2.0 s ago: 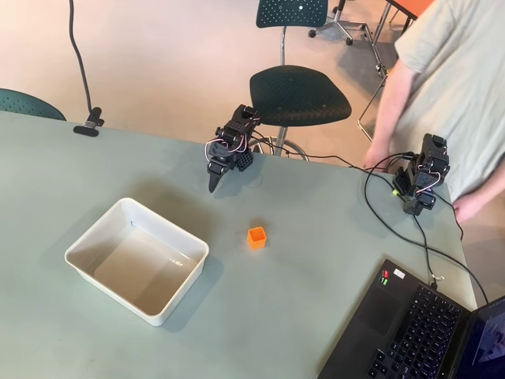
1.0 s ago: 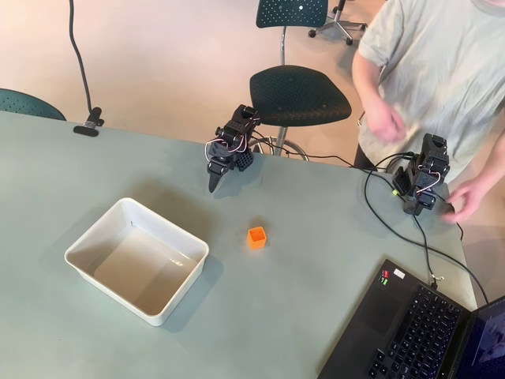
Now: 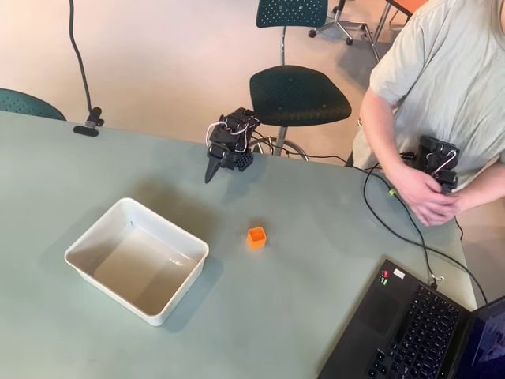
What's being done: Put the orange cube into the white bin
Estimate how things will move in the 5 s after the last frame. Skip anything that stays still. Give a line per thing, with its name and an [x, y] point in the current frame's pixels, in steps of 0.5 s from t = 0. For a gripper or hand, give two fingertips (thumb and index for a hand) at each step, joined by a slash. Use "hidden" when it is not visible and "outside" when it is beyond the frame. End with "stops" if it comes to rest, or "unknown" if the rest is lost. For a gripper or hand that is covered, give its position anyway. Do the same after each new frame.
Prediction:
black robot gripper: [206, 183]/[208, 182] [236, 188]/[236, 186] [255, 197]/[254, 196] [259, 207]/[253, 202] [262, 220]/[252, 212] [263, 233]/[253, 221] [264, 242]/[254, 227] [263, 243]/[254, 228] stops
hand on the left: [440, 189]/[458, 200] [465, 200]/[477, 209] [478, 210]/[489, 220] [480, 222]/[493, 231] [484, 237]/[497, 245] [488, 250]/[498, 259] [491, 258]/[495, 269] [489, 259]/[494, 270] [485, 260]/[494, 271] [483, 261]/[492, 271] [482, 262]/[489, 272]
hand on the right: [440, 201]/[429, 213] [455, 200]/[450, 219] [461, 197]/[457, 215] [458, 203]/[451, 218] [459, 213]/[448, 225] [461, 225]/[448, 232] [462, 234]/[447, 237] [461, 235]/[447, 237] [459, 237]/[446, 238] stops

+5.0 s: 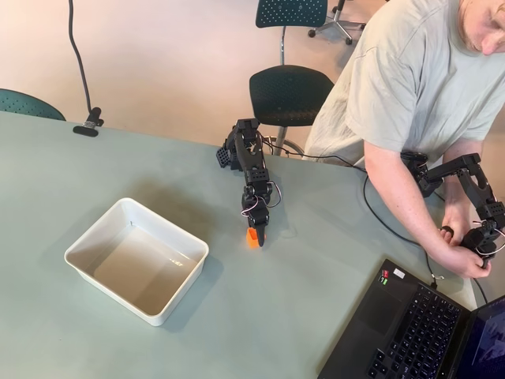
orange cube: [256, 237] [253, 234] [253, 234] [247, 233] [241, 232] [237, 231] [233, 226] [177, 229] [145, 249] [127, 278] [121, 283]
black robot gripper: [261, 246]/[254, 231] [259, 243]/[254, 231] [259, 243]/[254, 231] [251, 242]/[248, 230] [244, 242]/[241, 229] [240, 240]/[238, 228] [235, 234]/[234, 224] [176, 234]/[179, 227] [153, 229]/[160, 224] [166, 197]/[173, 199] [192, 179]/[198, 178]
hand on the left: [482, 262]/[489, 272] [481, 261]/[486, 271] [480, 260]/[485, 270] [474, 260]/[479, 270] [468, 260]/[473, 271] [475, 256]/[481, 266] [490, 239]/[500, 253] [455, 249]/[468, 264] [443, 237]/[456, 252] [464, 196]/[475, 209] [467, 193]/[481, 207]
hand on the right: [458, 239]/[446, 238] [458, 238]/[446, 238] [458, 238]/[446, 238] [453, 238]/[441, 237] [449, 238]/[436, 235] [454, 233]/[441, 234] [472, 225]/[461, 230] [452, 250]/[435, 261] [444, 247]/[426, 258] [455, 212]/[436, 222] [466, 197]/[448, 206]

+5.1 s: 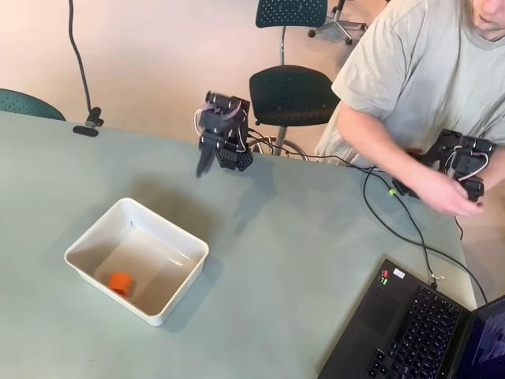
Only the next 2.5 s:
black robot gripper: [198, 176]/[204, 174] [213, 204]/[215, 201] [215, 203]/[217, 201] [219, 200]/[220, 199] stops
hand on the left: [467, 194]/[481, 208] [443, 210]/[459, 224] [433, 213]/[446, 226] [428, 213]/[441, 224] [427, 213]/[440, 226] [427, 214]/[441, 231]
hand on the right: [468, 195]/[451, 204] [445, 205]/[432, 213] [440, 205]/[425, 213] [438, 205]/[423, 212] [437, 207]/[422, 212] [438, 212]/[422, 210]

